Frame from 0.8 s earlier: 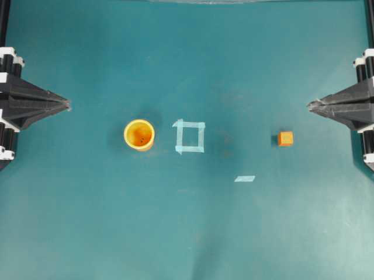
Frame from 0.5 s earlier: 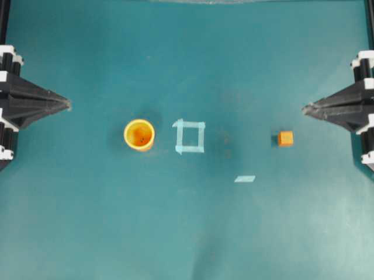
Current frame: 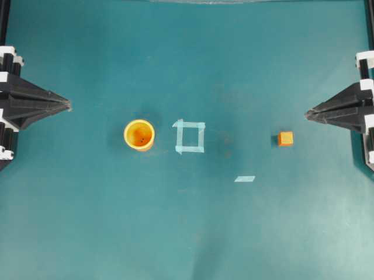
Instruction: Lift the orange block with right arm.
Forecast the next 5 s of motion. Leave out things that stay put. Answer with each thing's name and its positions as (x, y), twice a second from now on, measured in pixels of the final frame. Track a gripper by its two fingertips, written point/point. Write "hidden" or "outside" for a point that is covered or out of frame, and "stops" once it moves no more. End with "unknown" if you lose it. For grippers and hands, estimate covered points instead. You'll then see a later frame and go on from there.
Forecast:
orange block: (285, 139) (285, 139) (285, 139) (285, 139) hidden hidden hidden hidden (308, 122) (313, 117) (314, 116)
robot's left gripper: (69, 100)/(68, 107) (69, 101)/(69, 107) (70, 101)/(69, 108) (71, 102)/(70, 108) (72, 102)/(71, 109) (72, 103)/(71, 109) (72, 103)/(71, 109) (72, 103)/(71, 110) (74, 105)/(73, 111) stops
robot's right gripper: (310, 125)/(308, 108) (306, 143)/(303, 100) (297, 143)/(295, 101) (287, 144)/(284, 105) (287, 157)/(284, 121) (285, 161)/(282, 126) (284, 155)/(282, 130) (294, 146)/(292, 119) (307, 136)/(306, 107) (313, 132)/(313, 101) (314, 130)/(313, 100)

